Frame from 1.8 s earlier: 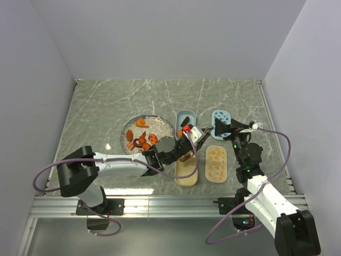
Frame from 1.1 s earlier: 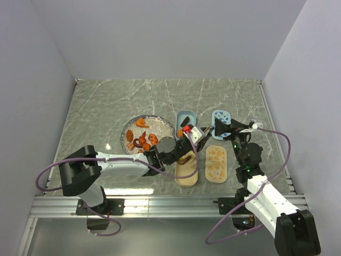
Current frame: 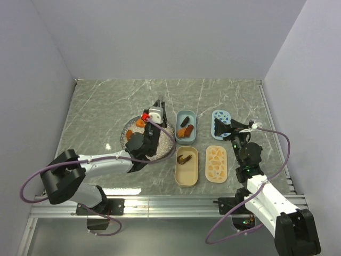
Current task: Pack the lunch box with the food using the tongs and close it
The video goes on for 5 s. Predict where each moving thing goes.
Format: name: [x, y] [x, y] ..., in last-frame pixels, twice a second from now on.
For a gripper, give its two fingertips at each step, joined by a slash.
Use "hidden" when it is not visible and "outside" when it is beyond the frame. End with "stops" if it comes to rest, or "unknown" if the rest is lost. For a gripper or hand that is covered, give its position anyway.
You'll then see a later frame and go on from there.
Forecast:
metal tongs: [163, 118] [150, 117] [150, 120] [150, 122] [152, 126] [151, 127] [152, 127] [153, 126] [156, 125] [168, 132] [183, 146]
orange chicken wing piece: hidden [155, 140] [154, 140] [153, 140] hidden hidden [154, 140] [155, 140] [157, 141] [169, 145] [181, 159]
robot's left gripper: [159, 100]/[164, 102] [147, 101]/[153, 101] [146, 105]/[152, 105] [147, 107]/[153, 107] [151, 111]/[158, 111] [147, 112]/[154, 112] [149, 112]/[155, 113] [150, 112]/[155, 113] [153, 110]/[158, 110] [167, 116]/[172, 118] [184, 130]/[188, 133]

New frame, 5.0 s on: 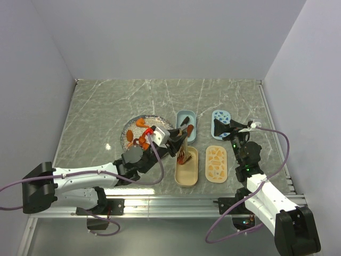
metal tongs: [182, 145] [188, 156] [189, 155] [176, 141] [154, 129] [146, 131] [144, 133] [144, 133] [155, 133] [167, 134] [179, 143]
orange chicken wing piece: [181, 159] [184, 170] [186, 174] [189, 176] stops
roasted chicken drumstick: [146, 148] [146, 148] [146, 148] hidden [147, 149] [147, 149] [147, 149] [149, 148] [158, 147] [167, 147] [176, 156]
robot's left gripper: [184, 129]/[187, 132] [190, 138]/[194, 142] [191, 137]/[196, 143] [180, 127]/[186, 132] [147, 116]/[155, 117] [138, 117]/[146, 117] [137, 117]/[144, 117] [139, 118]/[144, 118] [145, 114]/[150, 114] [166, 117]/[171, 120] [187, 130]/[191, 134]

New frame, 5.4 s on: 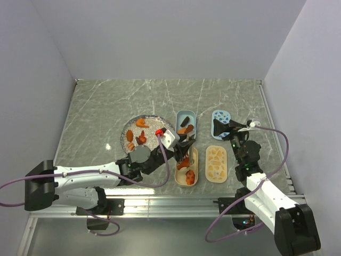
metal tongs: [188, 151] [189, 153] [190, 154] [186, 146] [156, 123] [134, 121] [131, 123] [130, 124] stops
red-orange shrimp: [142, 138] [142, 138] [142, 138] [142, 138] hidden [142, 138] [143, 138] [144, 138] [145, 138] [145, 138] [150, 138]
robot's left gripper: [191, 134]/[195, 139] [193, 137]/[197, 142] [193, 137]/[197, 143] [189, 133]/[194, 138] [155, 108]/[162, 110] [123, 106]/[130, 106] [121, 109]/[127, 108] [121, 112]/[127, 111] [118, 115]/[124, 113] stops

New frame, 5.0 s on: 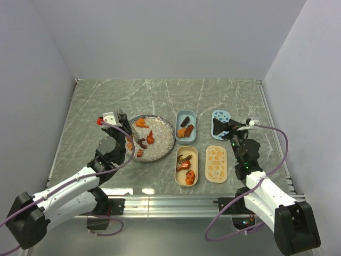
metal tongs: [128, 126] [129, 127] [131, 127] [132, 127] [133, 128] [139, 130] [152, 130] [180, 140] [191, 143] [194, 145] [196, 148]
dark red octopus tentacle: [142, 143] [142, 143] [142, 143] [142, 143] [142, 144] [146, 144] [157, 142] [179, 154] [189, 157] [191, 159] [192, 162]
robot's left gripper: [120, 114]/[125, 113] [122, 113]/[126, 113] [122, 114]/[128, 113] [119, 114]/[126, 113] [123, 116]/[129, 115] [127, 115]/[132, 114] [144, 111]/[149, 112] [179, 123]/[184, 126] [193, 126]/[197, 129] [196, 129]/[200, 133] [195, 127]/[201, 132]

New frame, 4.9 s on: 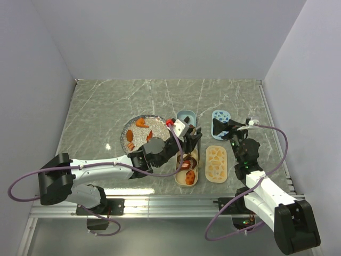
metal tongs: [195, 148] [198, 147] [200, 147] [200, 147] [200, 147] [200, 146] [199, 145] [196, 142] [178, 132] [154, 124] [147, 124]
orange chicken wing piece: [190, 177] [190, 177] [190, 177] [190, 177] [190, 177] [188, 177] [187, 177] [183, 174] stops
robot's left gripper: [195, 128]/[202, 133] [186, 121]/[191, 124] [191, 124]/[198, 131] [202, 133]/[209, 146] [210, 130]/[217, 145] [213, 128]/[219, 141] [216, 129]/[219, 135] [209, 126]/[212, 132] [183, 115]/[188, 120] [148, 106]/[156, 108] [142, 106]/[150, 107]

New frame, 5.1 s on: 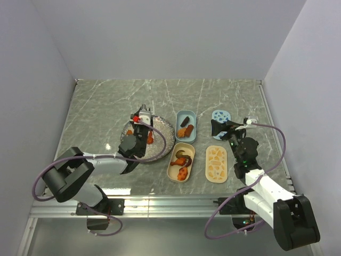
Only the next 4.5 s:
metal tongs: [146, 124] [145, 125] [147, 119] [166, 106] [182, 104] [184, 104] [185, 112] [183, 131] [181, 151] [180, 151]
red-orange shrimp: [150, 138] [149, 140] [152, 133] [169, 122] [183, 121] [184, 122] stops
robot's left gripper: [142, 107]/[149, 108] [142, 108]/[148, 108] [142, 102]/[147, 103] [166, 87]/[171, 89] [182, 85]/[187, 87] [183, 84]/[191, 87] [176, 84]/[184, 87] [153, 83]/[162, 85] [160, 97]/[169, 100] [176, 126]/[187, 132]

